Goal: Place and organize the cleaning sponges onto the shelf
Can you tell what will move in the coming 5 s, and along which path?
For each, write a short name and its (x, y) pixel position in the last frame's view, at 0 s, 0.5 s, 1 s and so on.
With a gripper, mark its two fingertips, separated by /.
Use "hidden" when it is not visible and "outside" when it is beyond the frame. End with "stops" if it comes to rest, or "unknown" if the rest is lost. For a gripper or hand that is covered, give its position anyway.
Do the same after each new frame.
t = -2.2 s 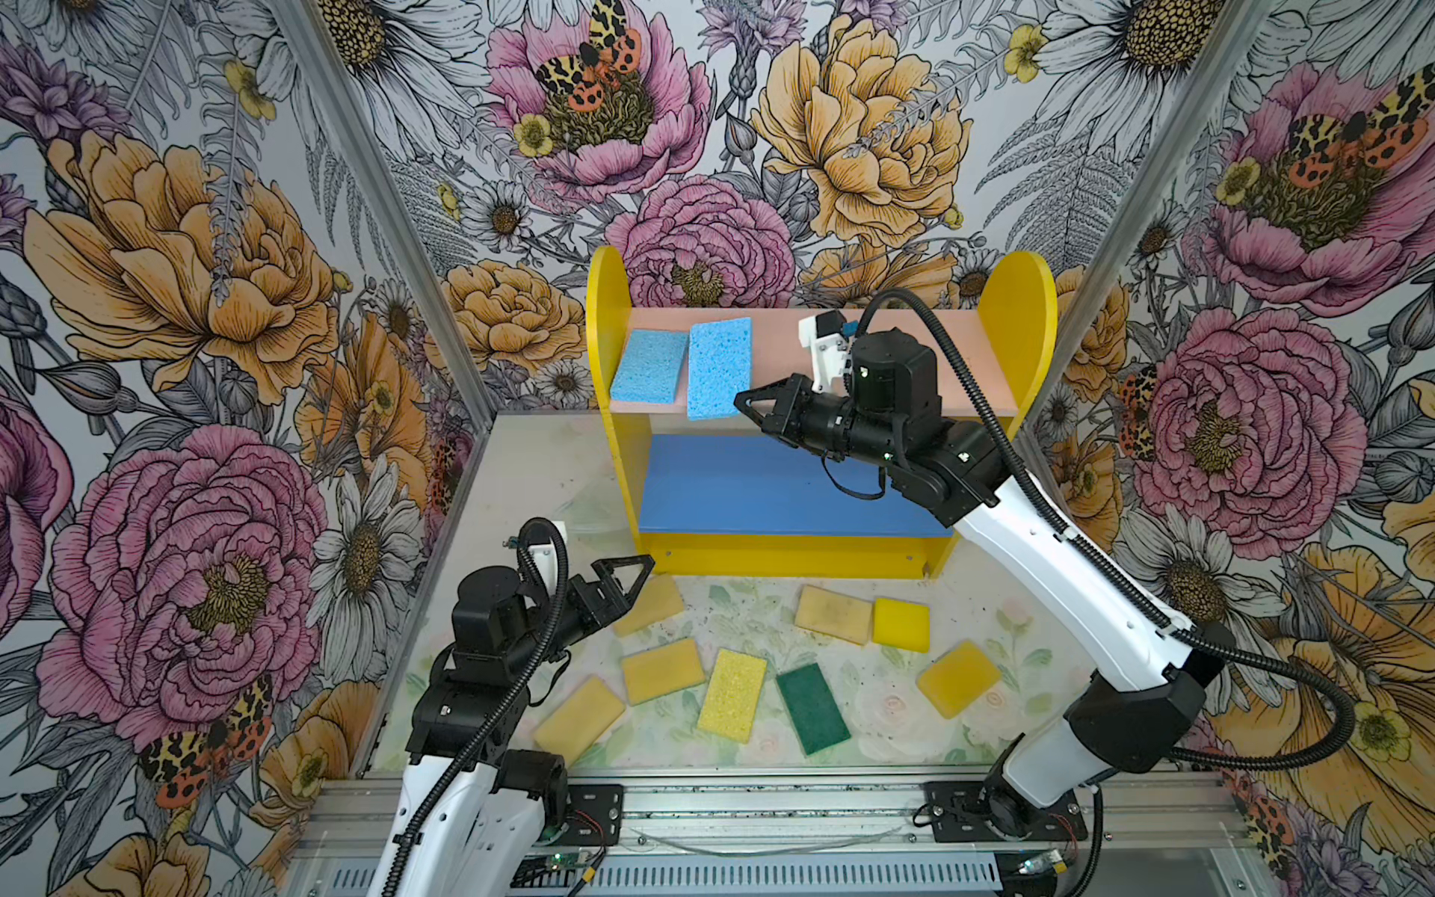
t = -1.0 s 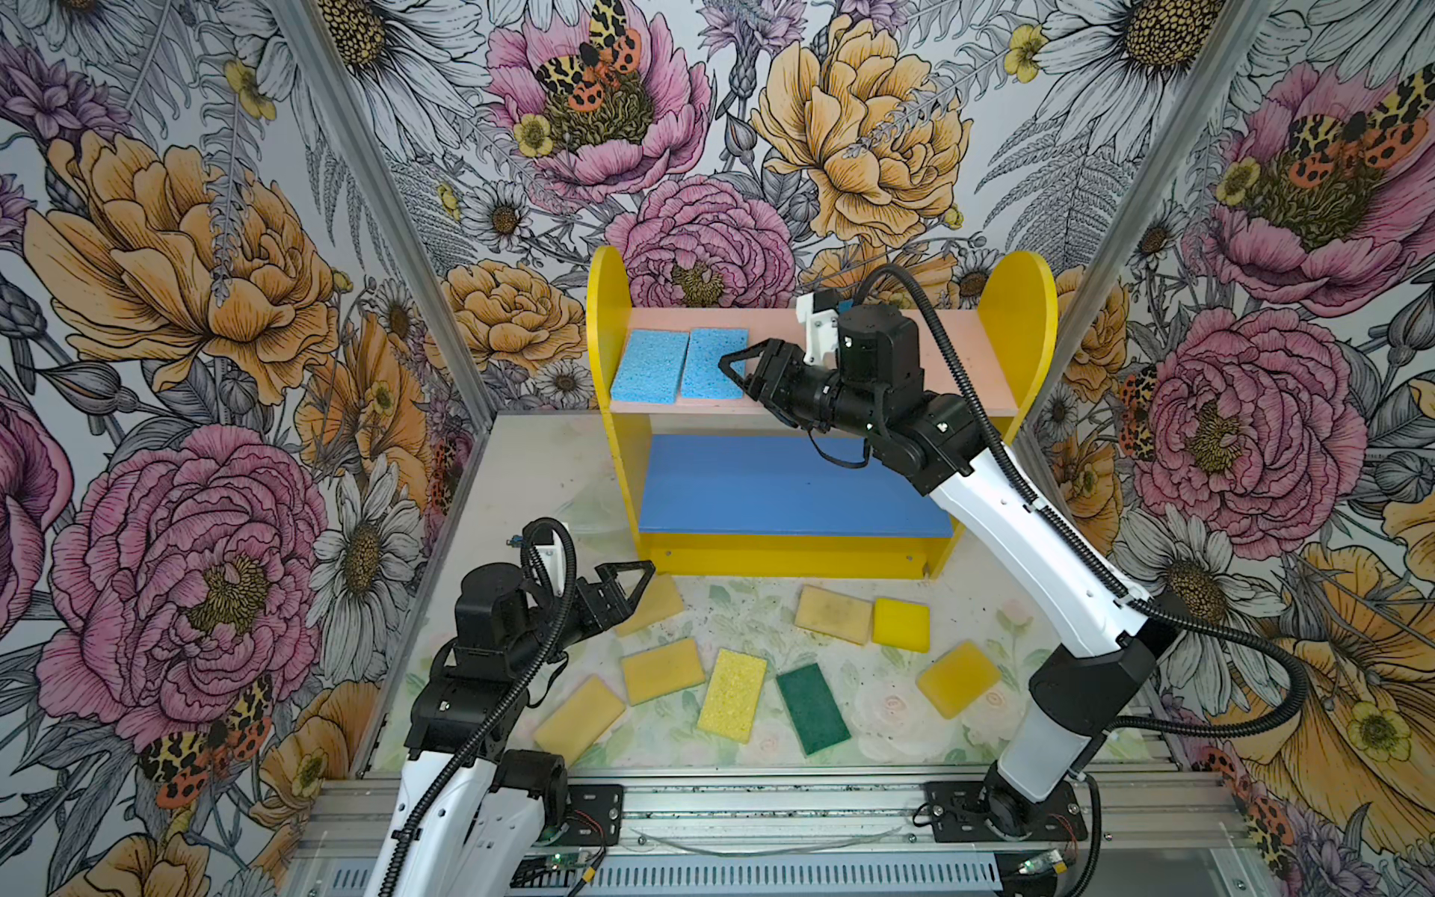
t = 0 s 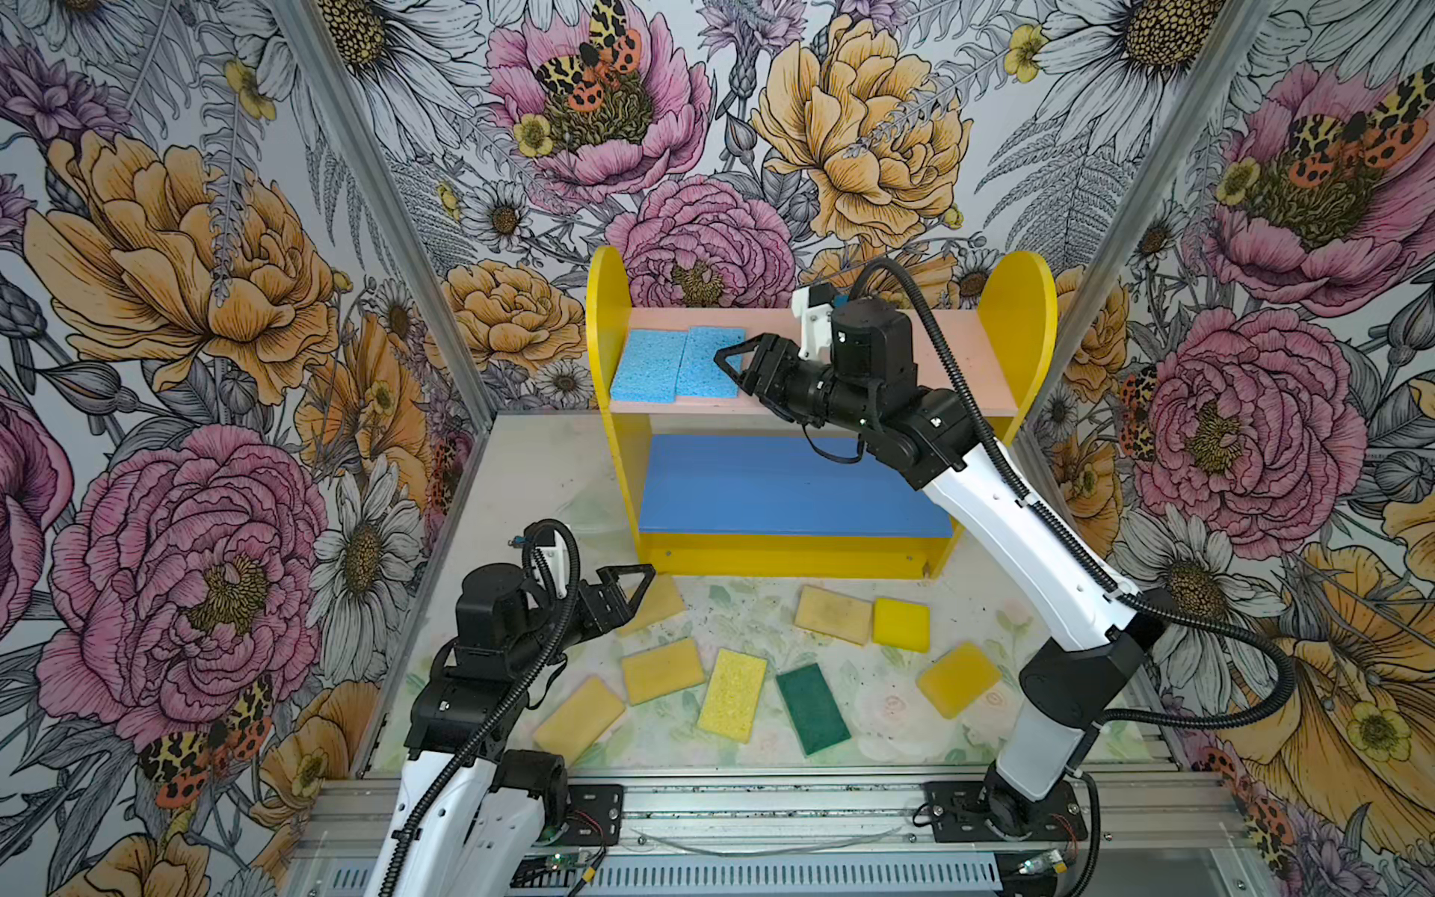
dark green sponge: (812, 709) (812, 709) (812, 709) (812, 709) (812, 709) (812, 709) (812, 709) (810, 709) (806, 690) (798, 644) (771, 590)
robot's left gripper: (613, 586)/(651, 570) (610, 585)/(650, 570) (610, 585)/(650, 569) (616, 588)/(655, 569) (657, 624)/(693, 605) (660, 622)/(696, 600) (660, 621)/(696, 599) (660, 621)/(696, 599) (664, 623)/(700, 602) (695, 621)/(724, 607) (729, 604)/(755, 600)
robot's right gripper: (721, 355)/(745, 373) (715, 356)/(741, 374) (745, 371)/(773, 387) (792, 439)/(823, 448) (808, 620)/(841, 621) (812, 692)/(845, 686) (814, 703)/(839, 698) (816, 701)/(827, 699) (819, 692)/(821, 692) (814, 632)/(815, 633) (789, 581)/(790, 582)

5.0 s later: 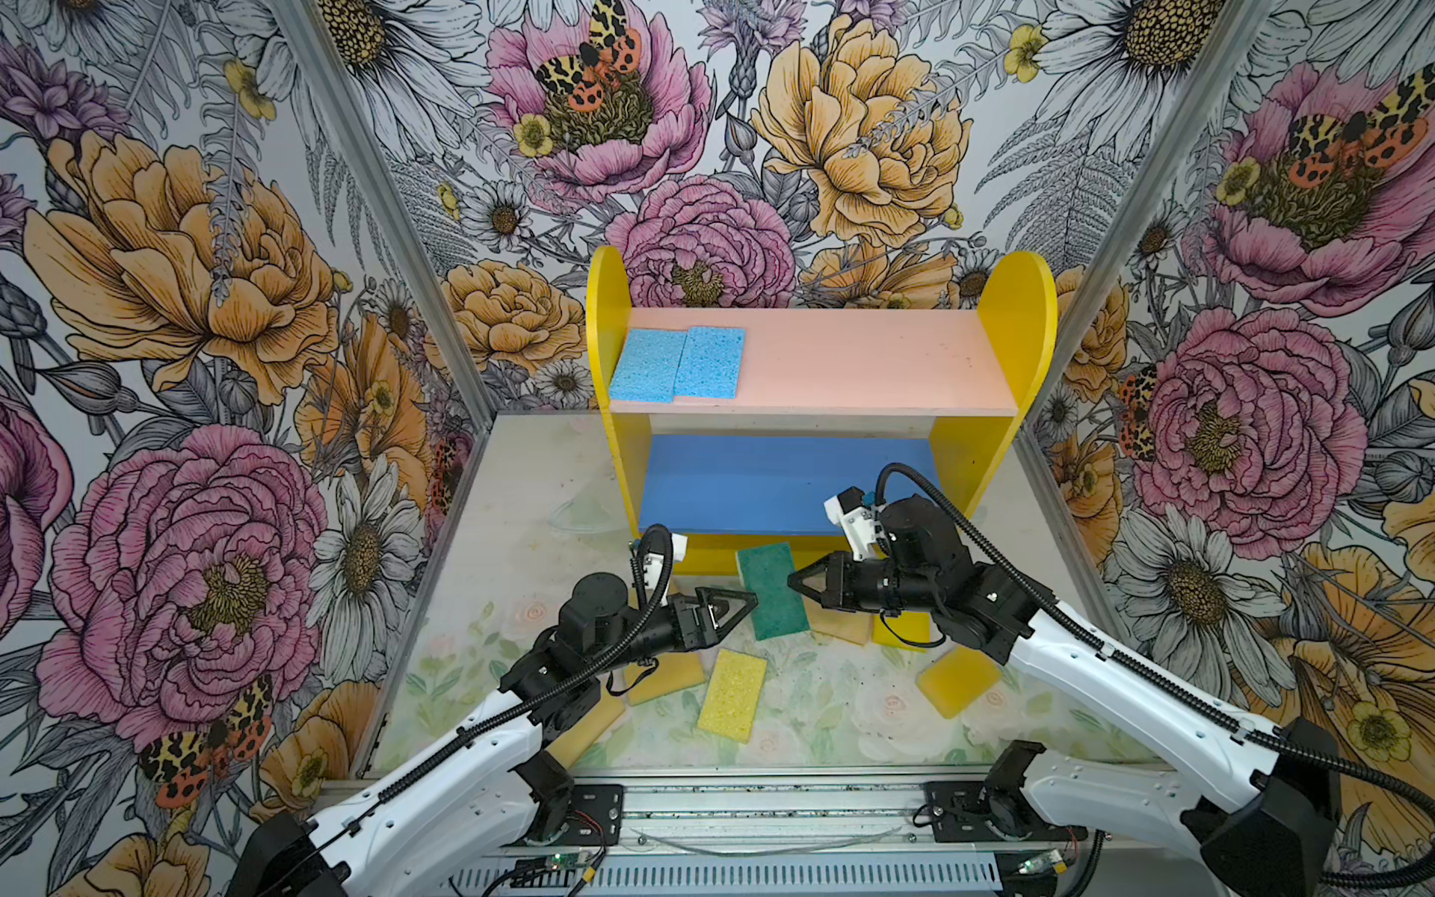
dark green sponge: (771, 590) (754, 583) (738, 576) (730, 572) (734, 573) (737, 573) (747, 533) (764, 435) (780, 343) (782, 342) (771, 353)
robot's left gripper: (729, 604)/(755, 600) (740, 590)/(748, 589) (729, 576)/(731, 575) (723, 564)/(724, 563) (727, 567)/(728, 566) (725, 569)/(730, 565) (650, 534)/(665, 521) (576, 555)/(622, 538) (575, 571)/(624, 557) stops
robot's right gripper: (789, 581)/(790, 582) (772, 587)/(773, 587) (765, 589)/(781, 592) (757, 602)/(774, 604) (759, 599)/(769, 600) (764, 598)/(765, 598) (760, 595)/(761, 595) (764, 479)/(764, 480) (802, 376)/(804, 377) (793, 373)/(795, 374) (779, 373)/(793, 383)

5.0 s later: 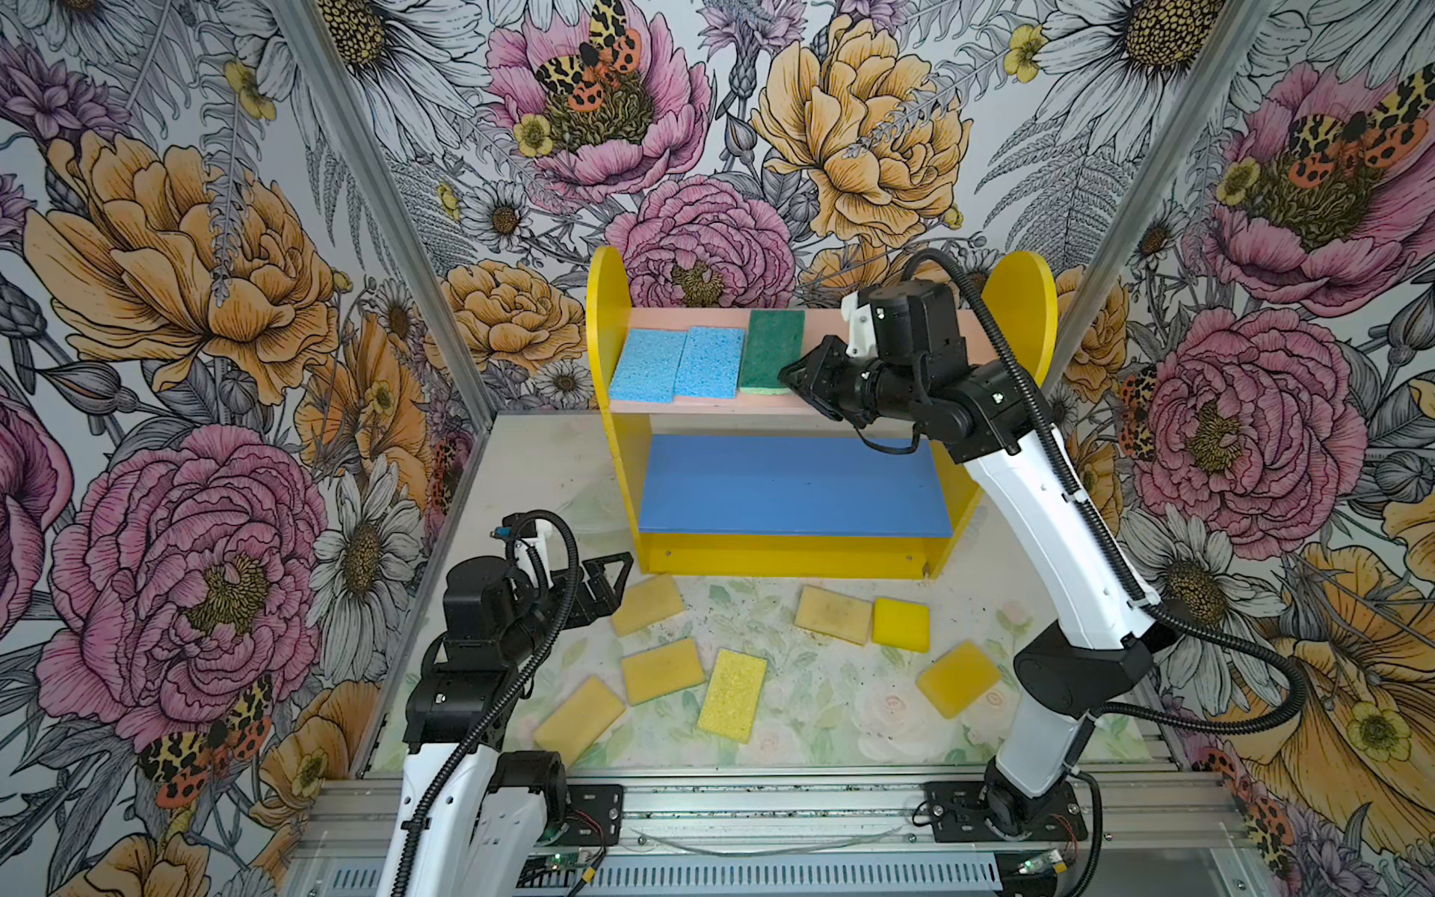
robot's left gripper: (583, 570)/(629, 557) (584, 570)/(630, 557) (584, 570)/(630, 557) (584, 570)/(630, 557) (592, 571)/(638, 561) (594, 572)/(640, 562) (594, 572)/(640, 562) (600, 573)/(645, 565) (607, 575)/(653, 570) (615, 578)/(661, 575) (644, 599)/(692, 599)
robot's right gripper: (780, 374)/(791, 381) (781, 365)/(804, 382) (782, 353)/(805, 369) (782, 347)/(807, 363) (801, 342)/(828, 358) (782, 335)/(807, 351) (773, 332)/(799, 348) (797, 329)/(827, 345) (738, 446)/(773, 441) (767, 580)/(803, 566) (768, 658)/(802, 660)

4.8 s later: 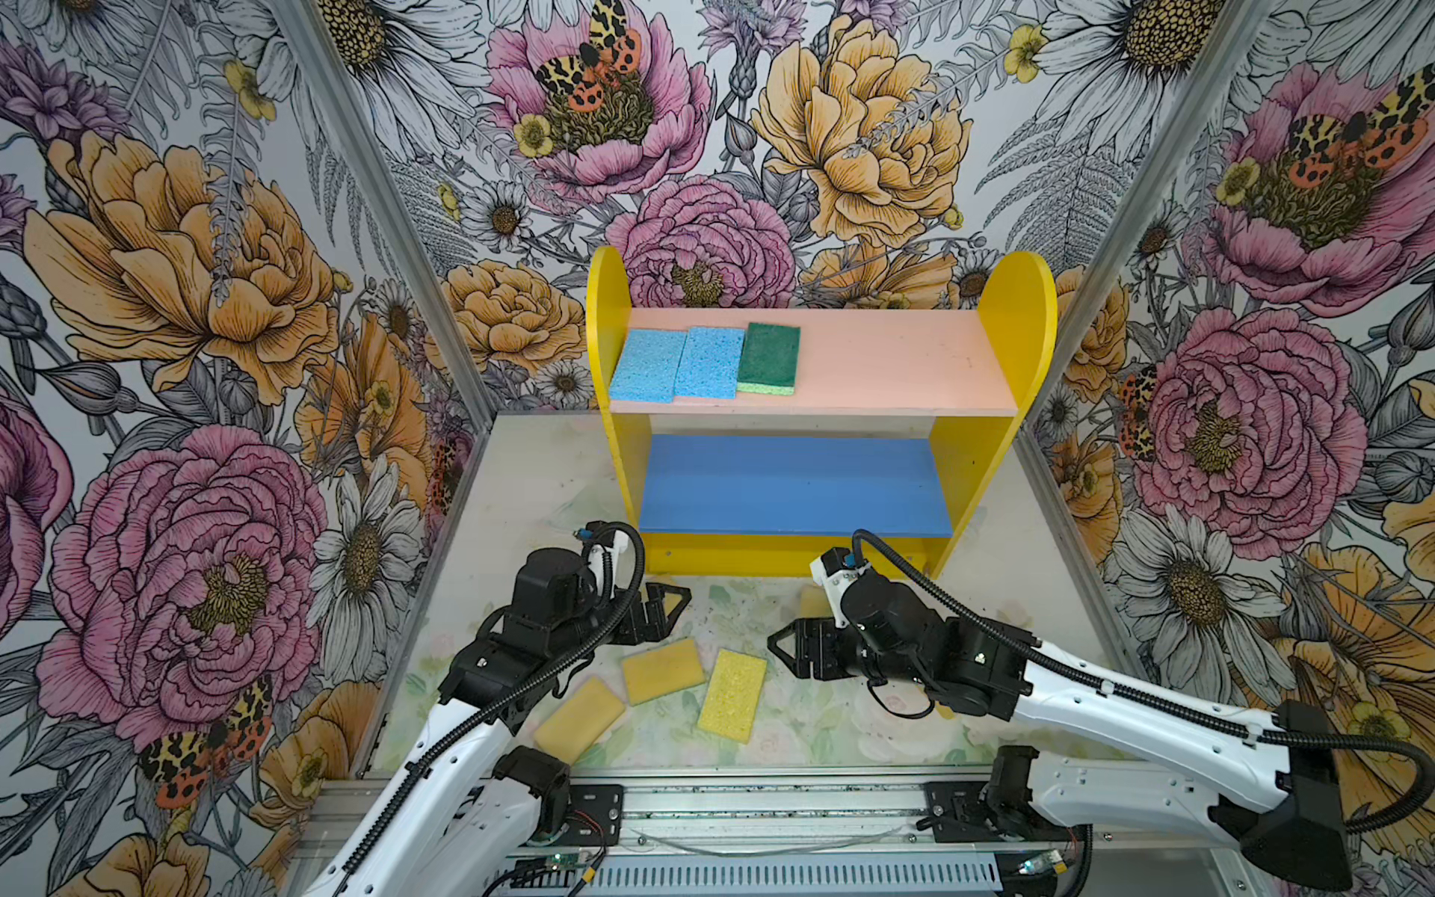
porous light yellow sponge: (731, 695) (731, 695) (731, 695) (728, 690) (738, 662) (727, 630) (711, 611) (698, 596) (693, 594) (696, 582) (701, 568)
robot's left gripper: (641, 596)/(689, 595) (642, 602)/(692, 602) (642, 602)/(691, 603) (643, 603)/(693, 604) (645, 604)/(695, 605) (688, 605)/(714, 590) (711, 590)/(712, 589) (695, 570)/(696, 569) (695, 572)/(696, 571) (680, 585)/(696, 572) (649, 590)/(677, 577)
robot's right gripper: (770, 642)/(806, 640) (750, 689)/(778, 695) (741, 701)/(769, 708) (730, 697)/(748, 701) (753, 679)/(753, 679) (755, 631)/(755, 631) (730, 620)/(736, 618) (718, 634)/(735, 630) (713, 631)/(722, 629) (718, 620)/(719, 620) (721, 602)/(722, 602)

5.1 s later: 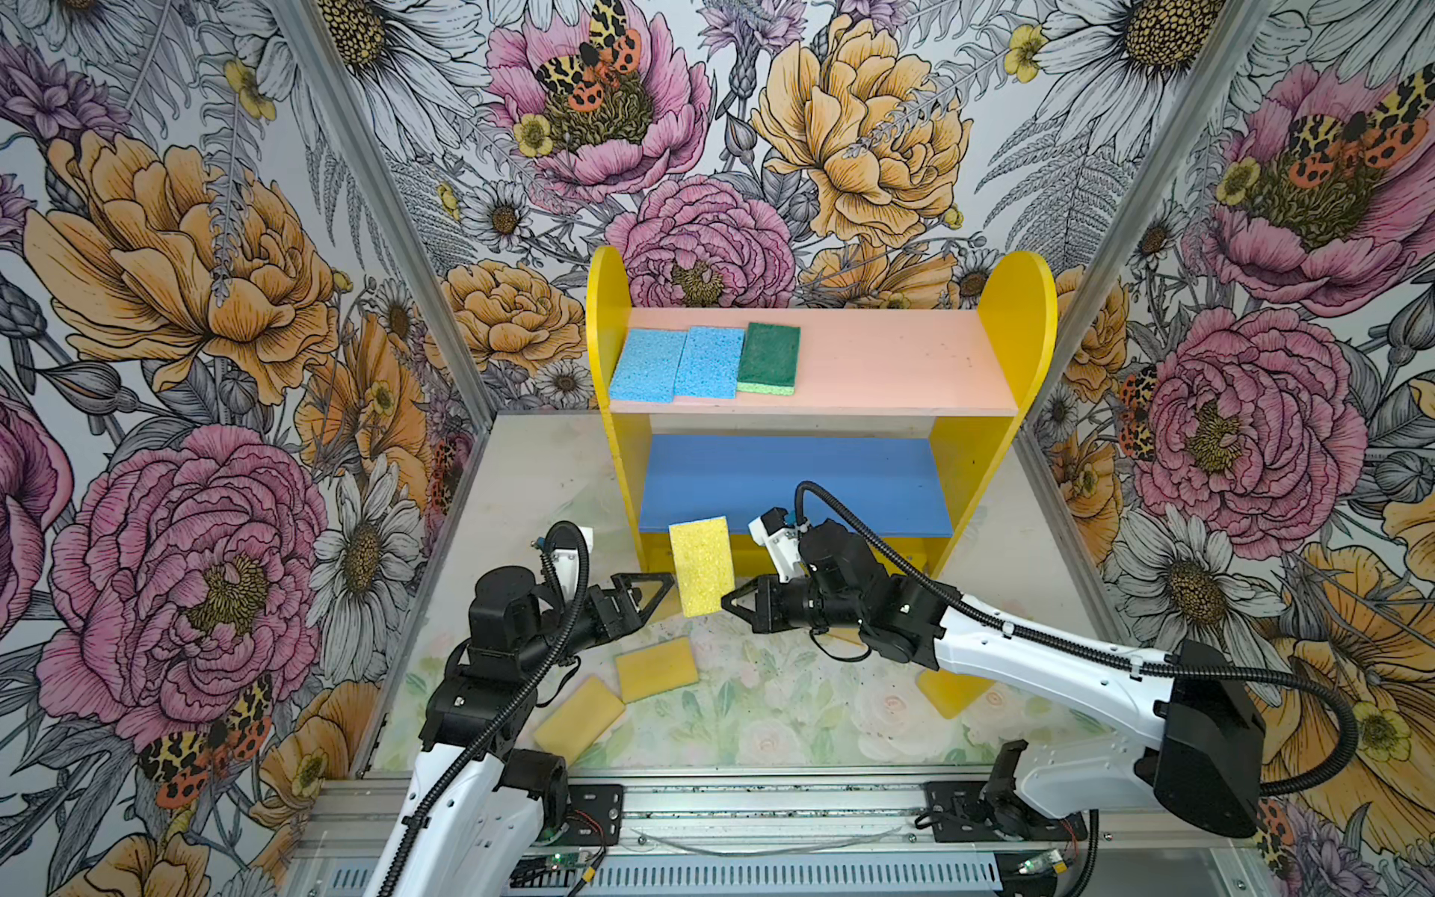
porous light yellow sponge: (702, 565) (718, 563) (728, 539) (777, 463) (919, 334) (846, 342) (848, 349) (839, 357) (838, 370) stops
robot's left gripper: (640, 592)/(671, 579) (605, 577)/(650, 570) (588, 581)/(637, 571) stops
robot's right gripper: (724, 601)/(725, 601) (746, 604)/(747, 603) (733, 603)/(734, 603) (793, 518)/(794, 517) (927, 382)/(928, 382) (858, 390)/(859, 390) (858, 396)/(859, 396) (850, 390)/(860, 397) (855, 375)/(880, 389) (839, 358)/(864, 372) (831, 357)/(857, 372)

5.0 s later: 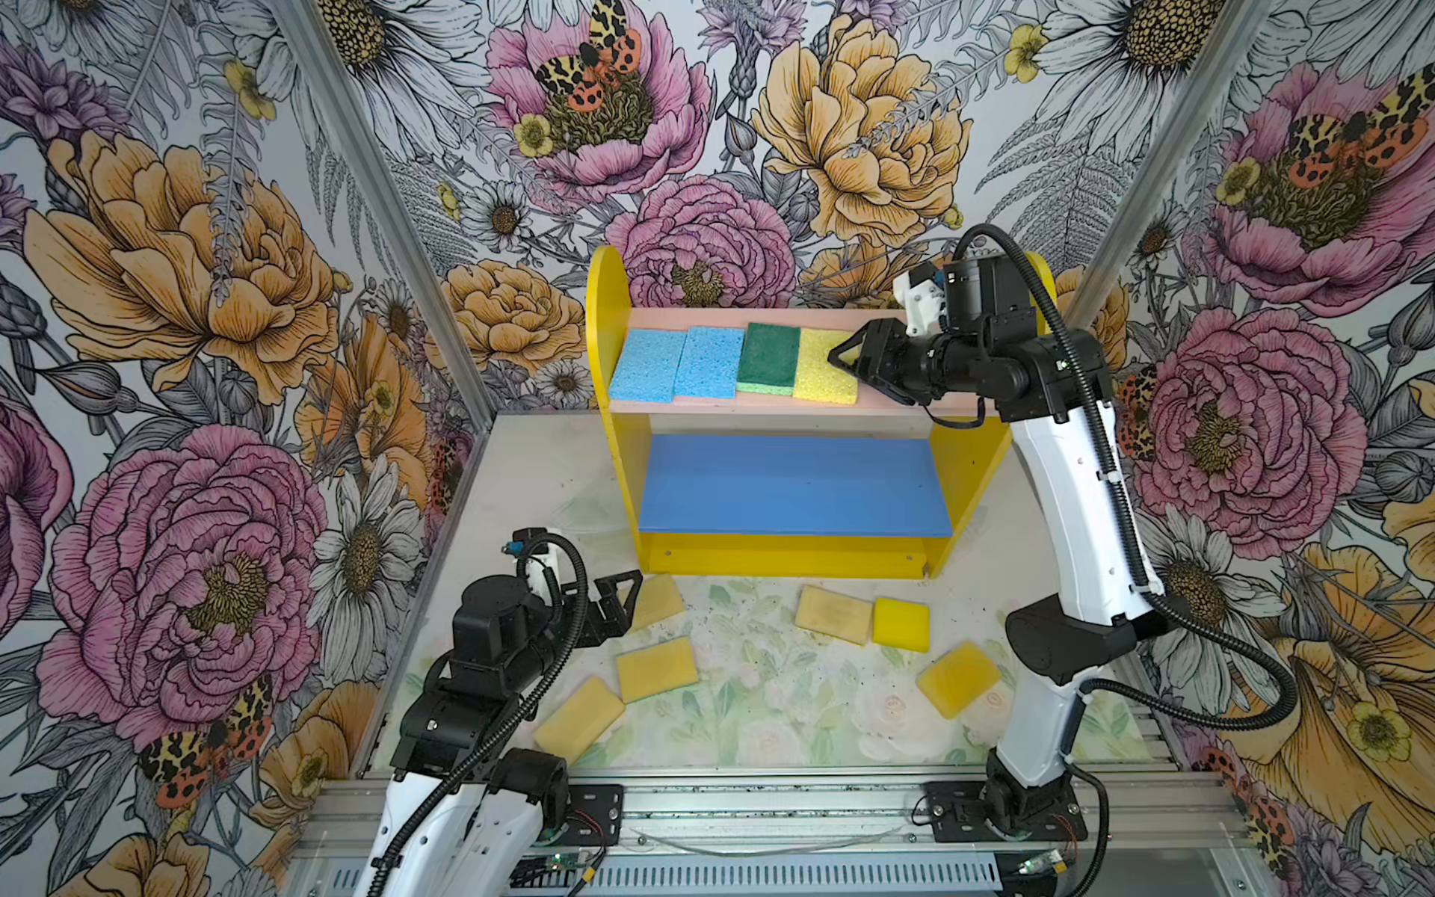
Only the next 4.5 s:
robot's right gripper: (831, 357)/(857, 372) (837, 356)/(865, 371) (819, 384)/(852, 394) (791, 552)/(824, 546) (778, 634)/(812, 640) (887, 641)/(933, 666) (926, 664)/(982, 705) (921, 667)/(978, 706) (912, 664)/(963, 695) (906, 668)/(949, 698)

